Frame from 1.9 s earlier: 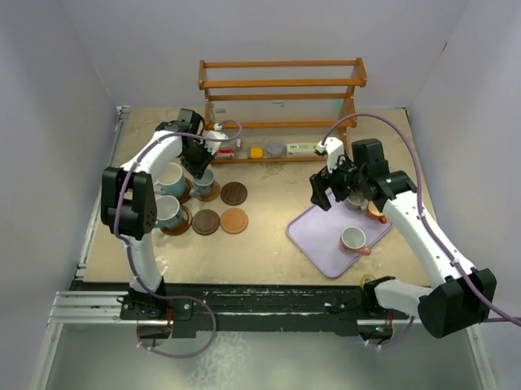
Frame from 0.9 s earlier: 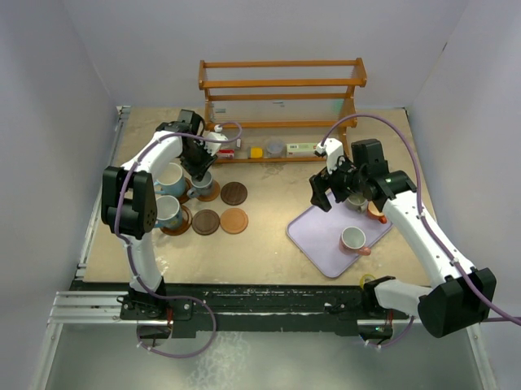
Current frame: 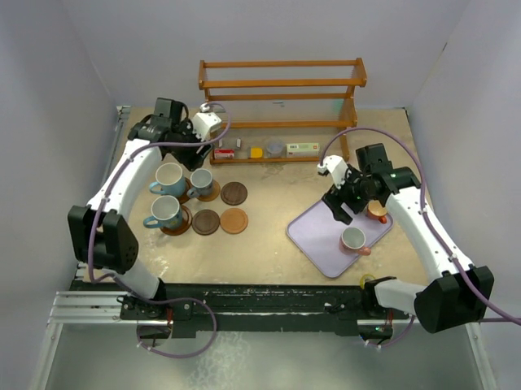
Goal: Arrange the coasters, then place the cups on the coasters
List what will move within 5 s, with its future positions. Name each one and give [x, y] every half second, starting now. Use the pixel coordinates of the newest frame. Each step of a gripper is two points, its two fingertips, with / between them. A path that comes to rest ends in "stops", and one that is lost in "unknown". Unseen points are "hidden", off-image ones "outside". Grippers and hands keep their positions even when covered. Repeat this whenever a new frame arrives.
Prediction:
pink mug with white interior: [353, 241] [353, 241] [353, 241] [351, 242] [341, 219] [307, 179] [291, 155] [286, 142] [281, 141] [278, 144] [276, 147]
robot's left gripper: [190, 152]/[203, 165] [187, 155]/[202, 169] [188, 157]/[203, 171] [188, 157]/[203, 170] [183, 152]/[202, 169] [185, 145]/[206, 160] [226, 138]/[247, 152] [254, 134]/[277, 143] [265, 137]/[283, 141] [272, 137]/[279, 139] [271, 142]/[274, 142]
robot's right gripper: [335, 217]/[349, 197] [353, 229]/[359, 211] [354, 236]/[357, 228] [353, 233]/[354, 232] [347, 211]/[348, 210] [314, 168]/[316, 167] [300, 147]/[302, 147] [300, 139]/[302, 139] [294, 141]/[295, 141] [291, 143]/[292, 143] [284, 144]/[286, 144]

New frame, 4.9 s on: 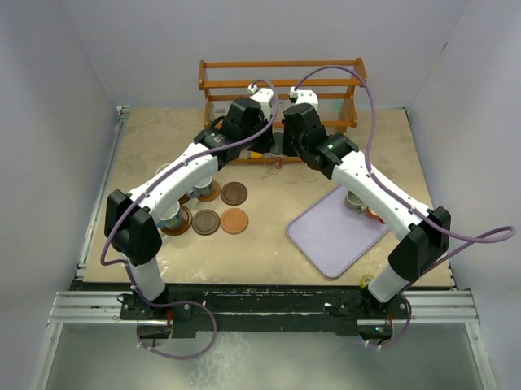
pink mug with white interior: [278, 146] [272, 148] [256, 147] [236, 146] [220, 183] [209, 208] [202, 213] [201, 215] stops
robot's left gripper: [272, 141]/[274, 142] [267, 142]/[269, 143] [259, 140]/[261, 141] [231, 137]/[233, 138] [218, 173]/[219, 175] [209, 199]/[210, 201] [201, 203]/[202, 205] [201, 206]/[203, 208] [202, 207]/[203, 209] [201, 208]/[203, 211] [199, 202]/[203, 209]
robot's right gripper: [285, 143]/[287, 143] [274, 145]/[282, 144] [264, 149]/[279, 145] [284, 151]/[306, 140] [310, 181]/[332, 165] [320, 202]/[342, 184] [321, 205]/[342, 187] stops

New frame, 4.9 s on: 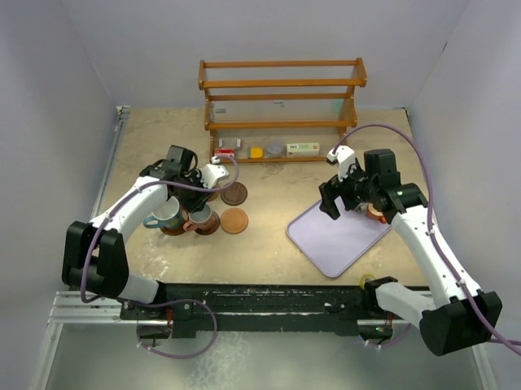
small olive-grey cup: [356, 200] [356, 200] [356, 200] [356, 200] [356, 200] [354, 197] [343, 185] [309, 181] [271, 180] [248, 176] [237, 177]
robot's left gripper: [200, 204]/[203, 209] [196, 191]/[202, 200] [192, 185]/[200, 196] [184, 178]/[197, 192] [180, 176]/[194, 190] [172, 169]/[193, 187] [163, 164]/[188, 183] [158, 155]/[187, 172] [158, 152]/[188, 167] [159, 149]/[189, 161] [157, 153]/[188, 165]
robot's right gripper: [321, 207]/[341, 189] [331, 204]/[352, 185] [352, 188]/[370, 173] [357, 192]/[367, 184] [360, 195]/[362, 194] [360, 190]/[361, 189] [350, 179]/[351, 178] [318, 176]/[319, 175] [277, 175]/[278, 174] [255, 171]/[256, 171] [247, 174]/[248, 174]

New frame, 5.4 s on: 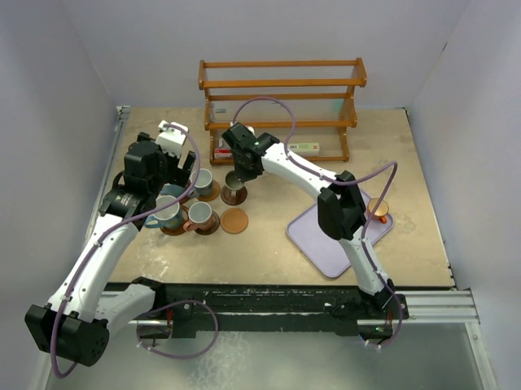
robot's left gripper: [154, 152]/[185, 164] [154, 152]/[185, 164] [153, 152]/[184, 164] [153, 152]/[184, 164] [153, 152]/[184, 164] [154, 153]/[185, 165] [167, 154]/[195, 170] [199, 164]/[219, 185] [220, 173]/[233, 198] stops
robot's right gripper: [244, 180]/[245, 179] [242, 186]/[243, 186] [240, 187]/[242, 187] [240, 188]/[242, 187] [239, 188]/[242, 187] [237, 189]/[242, 188] [236, 182]/[250, 179] [263, 164]/[279, 160] [311, 163]/[335, 155] [330, 174]/[356, 165] [330, 177]/[355, 168]

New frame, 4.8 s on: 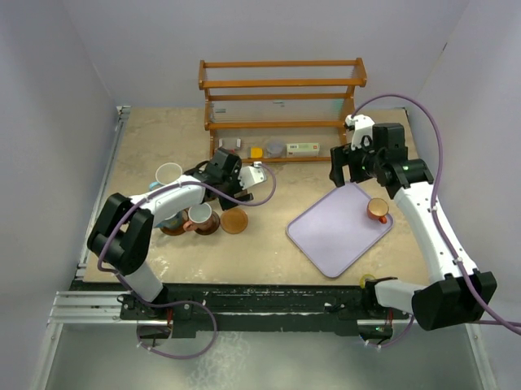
small orange cup: [377, 210] [377, 210] [377, 210] [377, 210] [377, 210] [377, 210] [375, 208] [359, 195] [328, 172] [307, 158] [298, 157]
robot's left gripper: [223, 176]/[233, 200] [224, 176]/[233, 201] [228, 166]/[240, 192] [225, 163]/[239, 190] [222, 165]/[236, 192] [221, 166]/[235, 193] [220, 166]/[235, 193] [224, 163]/[239, 188] [247, 146]/[267, 165] [276, 143]/[298, 153] [280, 149]/[295, 153]
robot's right gripper: [331, 176]/[356, 166] [333, 183]/[357, 172] [353, 188]/[377, 176] [380, 197]/[395, 185] [381, 202]/[387, 196] [380, 203]/[383, 200] [380, 202]/[381, 202] [367, 190]/[367, 189] [334, 168]/[335, 168] [316, 156]/[317, 156] [307, 156]/[308, 155]

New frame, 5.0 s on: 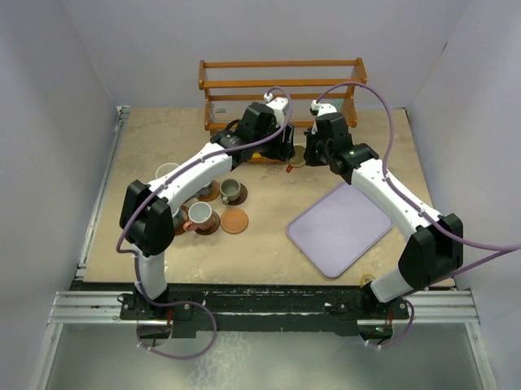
small orange cup: [297, 157] [295, 156] [290, 157] [282, 158] [262, 174] [243, 204] [235, 215] stops
robot's left gripper: [280, 149]/[295, 153] [286, 152]/[293, 154] [286, 156]/[288, 157] [278, 155]/[280, 156] [257, 170]/[259, 171] [238, 202]/[240, 204] [233, 215]/[234, 216] [229, 213]/[231, 214] stops
robot's right gripper: [306, 155]/[307, 155] [303, 154]/[304, 154] [297, 153]/[298, 153] [288, 158]/[296, 157] [303, 160]/[317, 154] [330, 181]/[345, 174] [331, 193]/[347, 184] [329, 197]/[345, 187] [327, 199]/[343, 188] [326, 203]/[342, 192] [325, 204]/[340, 193]

